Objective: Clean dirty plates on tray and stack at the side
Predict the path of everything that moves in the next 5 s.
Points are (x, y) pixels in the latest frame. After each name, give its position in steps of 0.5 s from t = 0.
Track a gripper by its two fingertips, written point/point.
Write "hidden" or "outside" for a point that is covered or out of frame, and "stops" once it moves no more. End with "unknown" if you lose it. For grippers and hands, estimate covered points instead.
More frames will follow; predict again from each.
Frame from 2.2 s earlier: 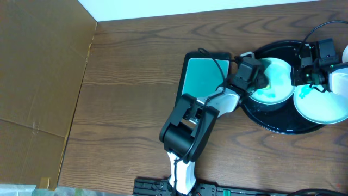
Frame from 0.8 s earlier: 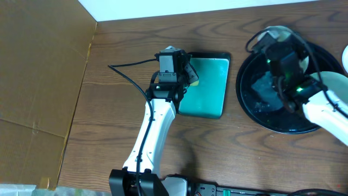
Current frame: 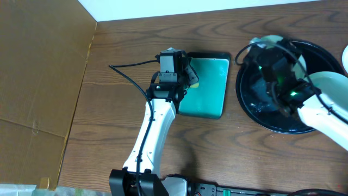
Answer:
pale green plate: (283, 57) (318, 38) hidden hidden (347, 59) stops
pale green plate: (324, 97) (324, 97) (324, 97) (324, 97) (324, 97) (324, 97) (324, 97) (326, 96) (320, 87) (304, 80) (280, 82)
green and yellow sponge: (191, 75) (191, 75) (191, 75) (191, 75) (191, 75) (191, 75) (191, 75) (191, 75) (191, 75) (194, 72) (208, 66)
left gripper: (185, 74)/(195, 76) (185, 74)/(195, 76) (185, 74)/(195, 76) (185, 74)/(195, 76) (185, 74)/(195, 76) (185, 74)/(195, 76) (185, 74)/(195, 76) (185, 74)/(195, 76) (185, 74)/(195, 76) (188, 71)/(197, 73) (203, 65)/(212, 68)
right gripper: (285, 45)/(284, 48) (343, 46)/(344, 49) outside outside outside (332, 107)/(341, 111) (333, 109)/(339, 112) (337, 112)/(340, 115) (338, 102)/(340, 104) (326, 89)/(329, 92) (305, 82)/(307, 84)

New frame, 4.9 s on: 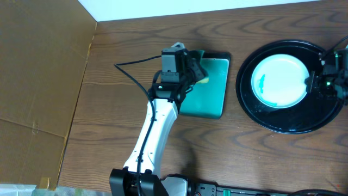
pale green plate: (280, 81) (280, 84) (281, 85) (280, 85) (280, 85) (280, 85) (280, 85) (278, 81) (283, 69) (289, 60) (286, 65)
green and yellow sponge: (199, 67) (246, 64) (271, 77) (266, 82) (267, 83) (270, 83) (263, 66) (226, 62) (204, 73) (201, 81) (199, 83)
left gripper: (194, 65)/(203, 68) (242, 62)/(250, 67) (266, 74)/(274, 80) (262, 79)/(270, 85) (263, 80)/(271, 86) (266, 80)/(274, 86) (259, 65)/(268, 70) (222, 61)/(232, 65) (200, 71)/(209, 73) (197, 79)/(207, 80) (196, 77)/(206, 79)
right gripper: (305, 81)/(307, 84) (305, 84)/(307, 87) (305, 85)/(307, 88) (303, 85)/(305, 87) (303, 85)/(305, 88) (304, 85)/(306, 88) (304, 85)/(306, 88) (300, 79)/(303, 82) (293, 68)/(295, 71) (287, 60)/(290, 63) (295, 65)/(298, 67)

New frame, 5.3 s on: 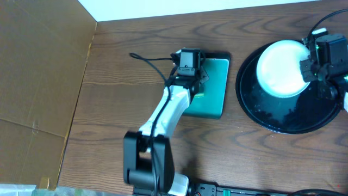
pale green plate: (284, 69) (281, 82) (284, 84) (284, 84) (284, 84) (283, 83) (279, 80) (275, 78) stops
green and yellow sponge: (198, 83) (199, 83) (198, 83) (199, 83) (199, 79) (205, 71) (231, 73) (262, 74) (266, 76) (255, 63) (261, 65)
left gripper: (195, 76)/(205, 78) (197, 80)/(207, 82) (195, 80)/(205, 81) (195, 80)/(205, 82) (196, 77)/(205, 79) (200, 70)/(209, 72) (225, 70)/(234, 74) (257, 71)/(265, 76) (262, 73)/(270, 78) (251, 61)/(260, 66) (256, 63)/(265, 68)
right gripper: (301, 68)/(303, 71) (298, 78)/(301, 81) (302, 80)/(304, 83) (302, 80)/(304, 83) (302, 80)/(304, 83) (301, 79)/(303, 82) (299, 78)/(301, 81) (295, 78)/(297, 81) stops

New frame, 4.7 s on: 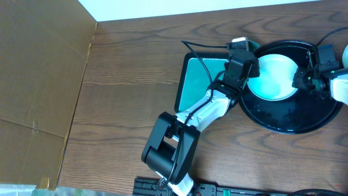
pale green plate: (273, 77) (273, 77) (273, 77) (273, 77) (272, 77) (272, 77) (274, 70) (280, 58) (287, 56) (294, 62) (309, 54)
green and yellow sponge: (251, 56) (266, 70) (263, 66) (247, 60) (211, 77) (203, 83) stops
left gripper: (247, 55)/(256, 59) (261, 68)/(269, 73) (258, 64)/(266, 69) (241, 58)/(251, 62) (206, 75)/(216, 77) (196, 74)/(210, 77) (193, 67)/(210, 73) (192, 63)/(210, 70) stops
right gripper: (293, 78)/(295, 81) (293, 78)/(295, 81) (293, 78)/(295, 81) (293, 78)/(295, 81) (293, 78)/(295, 81) (293, 77)/(295, 79) (286, 67)/(289, 70) (280, 50)/(280, 53) (285, 44)/(284, 48) (298, 55)/(300, 58) (325, 55)/(327, 58)

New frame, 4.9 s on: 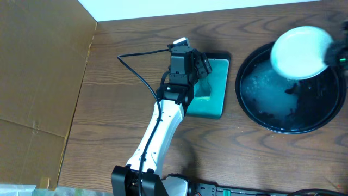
pale green plate: (302, 53) (336, 57) (347, 59) stops
right gripper: (325, 55)/(327, 58) outside outside outside outside (300, 103)/(297, 123) (301, 110)/(300, 131) (319, 114)/(315, 137) (332, 114)/(326, 139) (340, 113)/(333, 139) (339, 113)/(333, 140)

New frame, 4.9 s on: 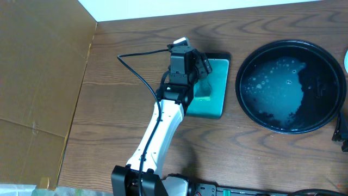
left gripper: (192, 63)/(210, 70) (192, 63)/(210, 70) (191, 65)/(210, 72) (191, 69)/(209, 76) (190, 74)/(209, 80) (181, 89)/(204, 93) (177, 100)/(200, 102) (173, 109)/(196, 110) (169, 110)/(193, 109) stops

